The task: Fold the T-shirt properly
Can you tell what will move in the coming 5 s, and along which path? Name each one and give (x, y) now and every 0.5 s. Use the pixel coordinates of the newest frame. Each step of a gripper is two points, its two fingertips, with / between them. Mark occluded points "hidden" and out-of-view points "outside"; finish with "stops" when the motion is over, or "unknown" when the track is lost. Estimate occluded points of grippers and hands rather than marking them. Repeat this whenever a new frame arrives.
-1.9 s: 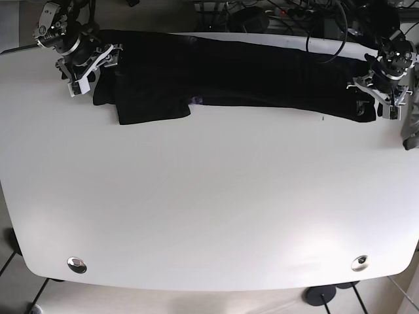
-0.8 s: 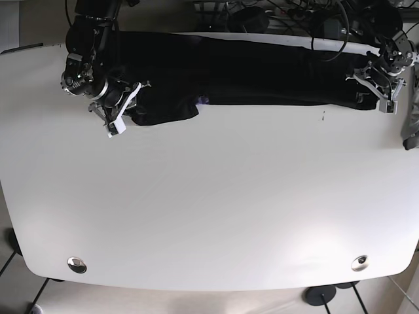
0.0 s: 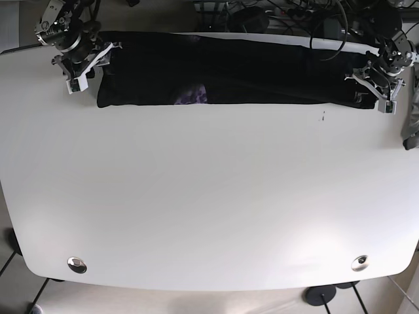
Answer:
black T-shirt with orange sun print: (230, 71) (236, 71) (220, 109) (216, 116) (218, 116) (220, 111) (221, 105) (219, 102) (218, 102) (223, 115) (226, 122)
robot's left gripper: (371, 104)/(358, 103) (375, 101)/(361, 100) (355, 131)/(343, 130) (373, 144)/(353, 143) (353, 141)/(352, 141) (363, 132)/(362, 132) (368, 112)/(358, 110) (375, 92)/(359, 88) (363, 76)/(345, 70) (361, 80)/(351, 79) (369, 118)/(357, 115)
robot's right gripper: (112, 74)/(94, 76) (155, 71)/(154, 72) (125, 114)/(124, 114) (124, 116)/(123, 116) (124, 116)/(123, 116) (124, 115)/(123, 116) (126, 116)/(125, 116) (131, 116)/(130, 116) (131, 116)/(130, 116) (131, 116)/(130, 116) (135, 116)/(134, 116)

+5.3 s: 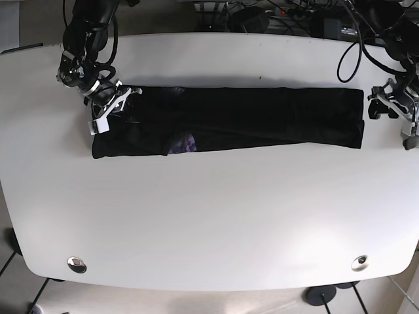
black T-shirt with orange sun print: (226, 120) (226, 120) (228, 122) (228, 124) (229, 122) (229, 122) (230, 123) (232, 124) (228, 125) (214, 125) (200, 124)
robot's left gripper: (390, 117)/(373, 117) (372, 114)/(357, 116) (359, 124)/(345, 127) (350, 124)/(349, 124) (376, 112)/(361, 115) (383, 131)/(367, 135) (371, 134)/(356, 139) (360, 141)/(345, 144) (339, 156)/(337, 155) (254, 142)/(252, 140) (250, 151)/(236, 141)
robot's right gripper: (136, 116)/(134, 116) (136, 117)/(134, 117) (139, 117)/(138, 117) (139, 116)/(138, 117) (139, 116)/(138, 117) (139, 116)/(138, 117) (143, 117)/(142, 117) stops

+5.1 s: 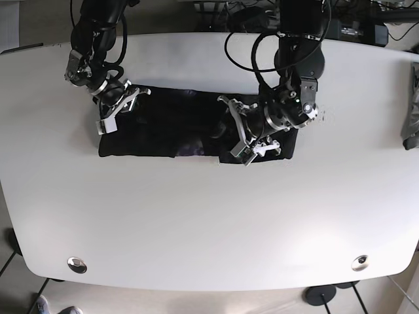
black T-shirt with orange sun print: (198, 124) (197, 124) (197, 124) (196, 124) (201, 125) (205, 127) (211, 130) (221, 130) (223, 130) (228, 138) (235, 149)
robot's left gripper: (233, 155)/(218, 142) (271, 171)/(254, 160) (284, 145)/(283, 144) (285, 145)/(284, 145) (277, 145)/(275, 144) (252, 141)/(251, 141) (252, 139)/(251, 138) (352, 150)/(351, 150) (277, 138)/(275, 137) (247, 106)/(246, 106) (269, 166)/(268, 165)
robot's right gripper: (144, 117)/(143, 117) (147, 117)/(146, 117) (135, 127)/(111, 130) (130, 111)/(108, 109) (126, 128)/(123, 128) (209, 134)/(207, 135) (221, 138)/(210, 145) (279, 117)/(255, 142) (199, 164)/(186, 170) (182, 168)/(179, 169) (182, 140)/(179, 142)

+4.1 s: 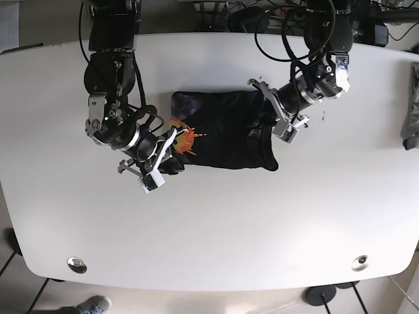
black T-shirt with orange sun print: (223, 130) (230, 140) (237, 151) (242, 159) (251, 158) (297, 154) (330, 151) (332, 137) (331, 134) (331, 134) (334, 132)
robot's left gripper: (256, 132)/(254, 131) (253, 111)/(252, 110) (271, 175)/(270, 174) (271, 194)/(256, 187) (257, 176)/(230, 170) (310, 160)/(286, 153) (345, 145)/(323, 140) (342, 141)/(322, 134) (392, 135)/(370, 135) (347, 149)/(325, 145) (345, 143)/(324, 141)
robot's right gripper: (182, 169)/(177, 171) (182, 167)/(179, 168) (185, 130)/(183, 132) (207, 122)/(205, 123) (206, 123)/(203, 125) (206, 127)/(203, 129) (207, 128)/(204, 130) (208, 139)/(206, 142) (208, 137)/(205, 139) stops

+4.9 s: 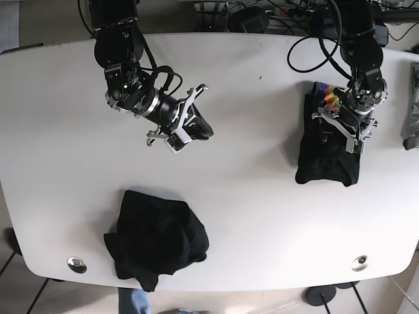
black T-shirt with orange sun print: (331, 135) (350, 123) (369, 111) (388, 101) (397, 102) (404, 102) (409, 103) stops
crumpled black T-shirt: (156, 237) (156, 237) (156, 237) (156, 237) (156, 237) (156, 237) (156, 237) (156, 237) (160, 214) (191, 150) (213, 112)
robot's left gripper: (345, 143)/(324, 141) (345, 137)/(325, 136) (367, 110)/(348, 108) (394, 100)/(374, 98) (406, 100)/(388, 98) (414, 98)/(396, 97) outside/(415, 130) (392, 163)/(368, 157) (371, 176)/(347, 168) (356, 171)/(333, 162) (356, 163)/(333, 154)
robot's right gripper: (208, 135)/(205, 138) (208, 135)/(205, 138) (204, 149)/(197, 155) (191, 158)/(163, 175) (161, 181)/(133, 196) (152, 192)/(125, 206) (148, 199)/(123, 207) (146, 195)/(123, 196) (157, 180)/(156, 180) (262, 104)/(260, 105) (276, 105)/(242, 133)

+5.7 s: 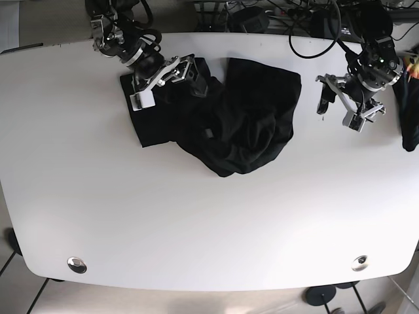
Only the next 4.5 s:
black T-shirt with orange sun print: (409, 103) (409, 103) (409, 103) (409, 103) (409, 103) (409, 103) (412, 148) hidden hidden hidden
crumpled black T-shirt: (215, 111) (211, 113) (204, 120) (218, 138) (232, 157) (174, 232) (149, 226) (155, 220) (161, 214) (167, 208)
robot's left gripper: (344, 123)/(322, 113) (312, 98)/(291, 85) (273, 92)/(255, 76) (280, 101)/(279, 100) (338, 177)/(337, 177) (380, 287)/(380, 286) (240, 210)/(219, 194) (214, 193)/(191, 179) (208, 195)/(206, 194) (291, 233)/(289, 233)
robot's right gripper: (202, 97)/(178, 103) (204, 102)/(203, 102) (204, 105)/(203, 105) (206, 110)/(205, 111) (175, 180)/(173, 181) outside (105, 288)/(104, 289) (111, 270)/(110, 271) (105, 274)/(103, 274) (77, 242)/(75, 242)

